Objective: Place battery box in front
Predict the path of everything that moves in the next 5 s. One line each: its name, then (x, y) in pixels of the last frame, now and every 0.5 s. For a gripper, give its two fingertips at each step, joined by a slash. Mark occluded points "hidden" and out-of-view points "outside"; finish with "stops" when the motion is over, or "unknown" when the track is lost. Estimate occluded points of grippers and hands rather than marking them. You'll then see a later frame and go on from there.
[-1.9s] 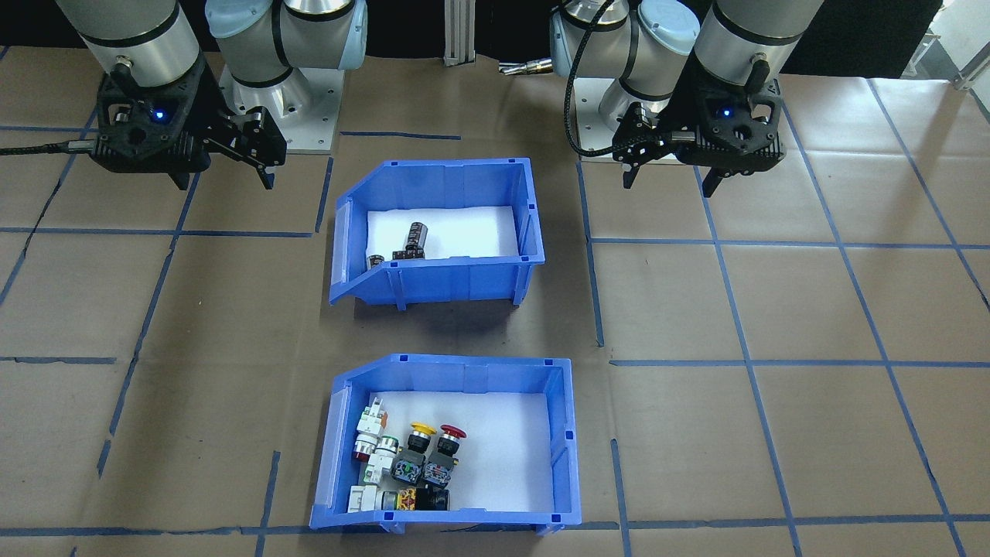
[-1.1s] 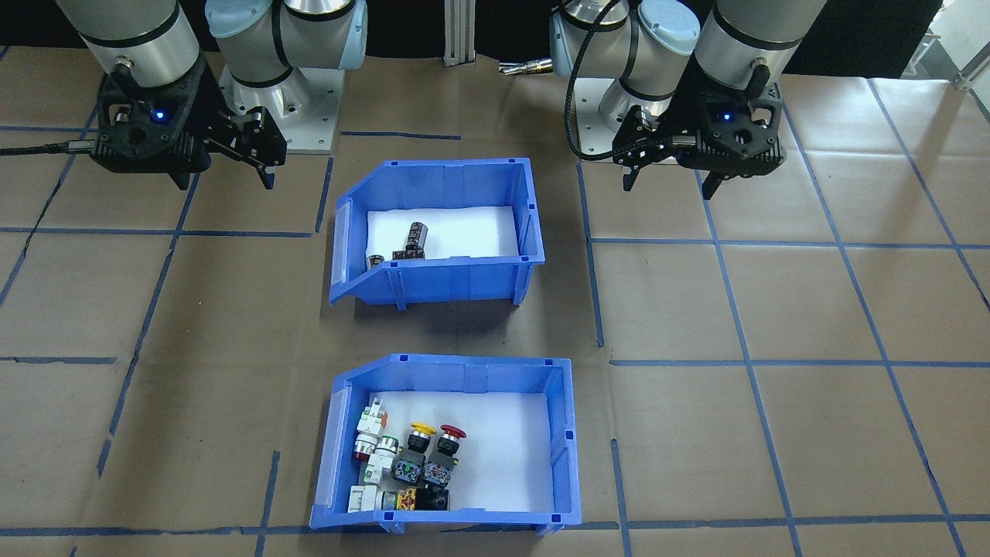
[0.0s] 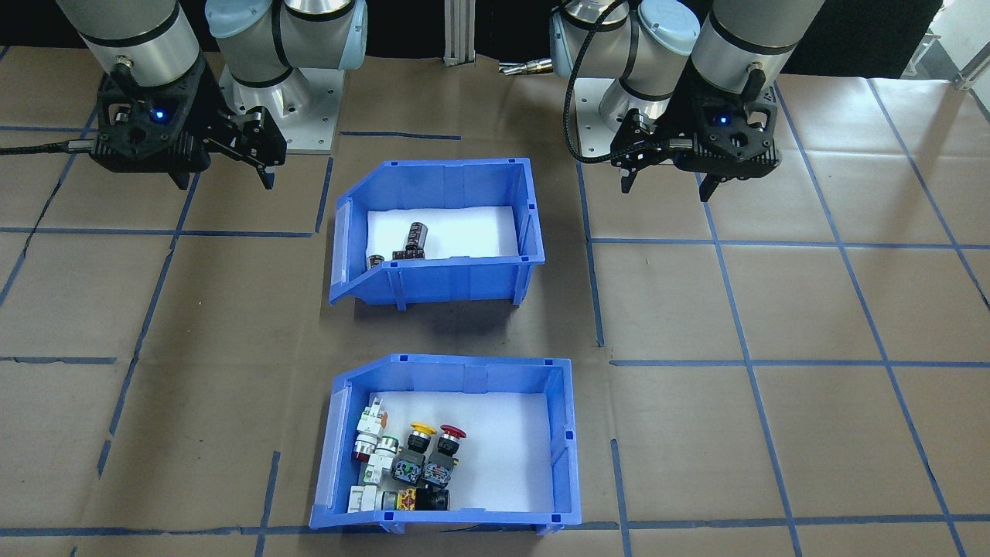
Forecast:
robot's left gripper: (700, 197)/(628, 189) (686, 205)/(617, 201) (643, 191)/(582, 207) (572, 163)/(540, 202) (519, 143)/(507, 187) (497, 138)/(493, 182) (483, 158)/(480, 197) (466, 155)/(465, 193) (462, 160)/(460, 198) (454, 178)/(453, 192) (421, 188)/(421, 188)
robot's right gripper: (267, 184)/(189, 184) (267, 182)/(188, 182) (277, 194)/(198, 203) (299, 222)/(220, 255) (380, 283)/(325, 342) (446, 281)/(425, 348) (481, 280)/(478, 343) (483, 317)/(483, 378) (475, 339)/(474, 398) (470, 358)/(470, 395) (473, 375)/(473, 384)

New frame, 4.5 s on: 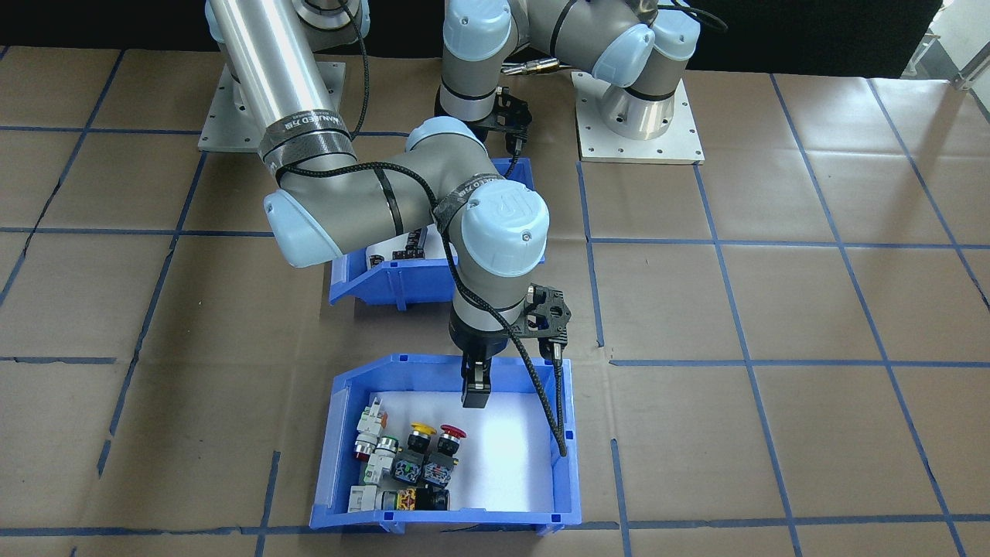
blue bin with black batteries: (439, 232) (437, 230) (434, 228) (432, 226) (468, 254) (505, 282) (518, 325) (473, 406) (469, 428) (468, 447) (467, 461)
blue bin with push buttons: (449, 442) (444, 451) (439, 459) (434, 467) (307, 443) (180, 419) (81, 391) (52, 354) (74, 334) (100, 315) (124, 297)
robot's left gripper: (455, 177)/(454, 192) (422, 188)/(422, 188) (411, 188)/(411, 188) (441, 176)/(441, 176) (513, 170)/(513, 170) (537, 197)/(537, 197) (523, 260)/(523, 260) (477, 338)/(477, 338) (428, 361)/(428, 361) (431, 366)/(428, 387) (496, 365)/(493, 416)
robot's right gripper: (470, 358)/(470, 395) (473, 375)/(473, 384) (471, 383)/(471, 383) (455, 389)/(455, 389) (357, 386)/(357, 386) (221, 358)/(221, 358) (95, 307)/(95, 307) (65, 281)/(65, 281) (98, 265)/(98, 265) (123, 250)/(123, 250) (144, 236)/(144, 236)

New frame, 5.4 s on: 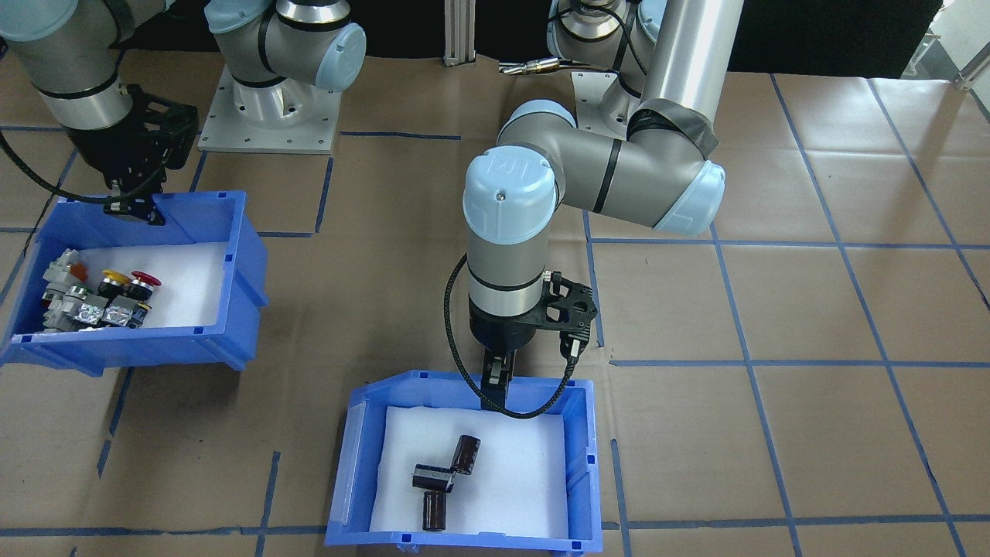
blue bin with push buttons: (136, 282) (193, 269) (250, 256) (308, 243) (360, 235) (389, 243) (410, 250) stops
robot's left gripper: (505, 357)/(497, 408) (547, 315)/(508, 362) (612, 263)/(551, 294) (619, 215)/(547, 214) (641, 205)/(572, 193) (652, 204)/(582, 193) (666, 181)/(594, 174) (666, 165)/(596, 159) (672, 175)/(602, 170) (686, 180)/(615, 177) (707, 183)/(633, 184)
robot's right gripper: (161, 223)/(161, 223) (200, 209)/(200, 209) (274, 199)/(274, 200) (335, 184)/(335, 185) (384, 183)/(384, 183) (418, 192)/(418, 193) (429, 181)/(426, 212) (425, 179)/(420, 214) (388, 171)/(370, 205) (312, 167)/(266, 203) (261, 183)/(185, 206)

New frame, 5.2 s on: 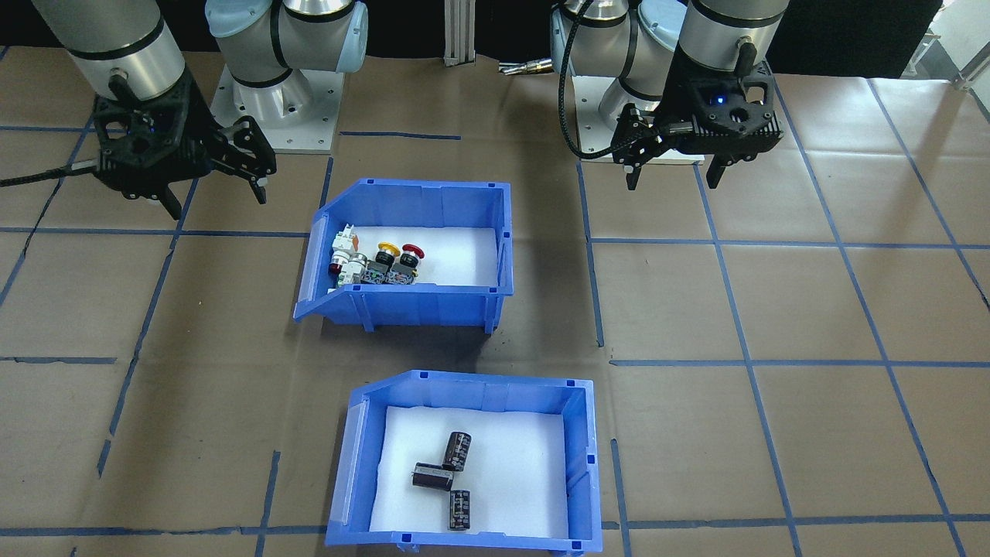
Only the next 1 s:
robot's right gripper: (261, 200)/(184, 214) (281, 222)/(207, 216) (262, 216)/(186, 206)

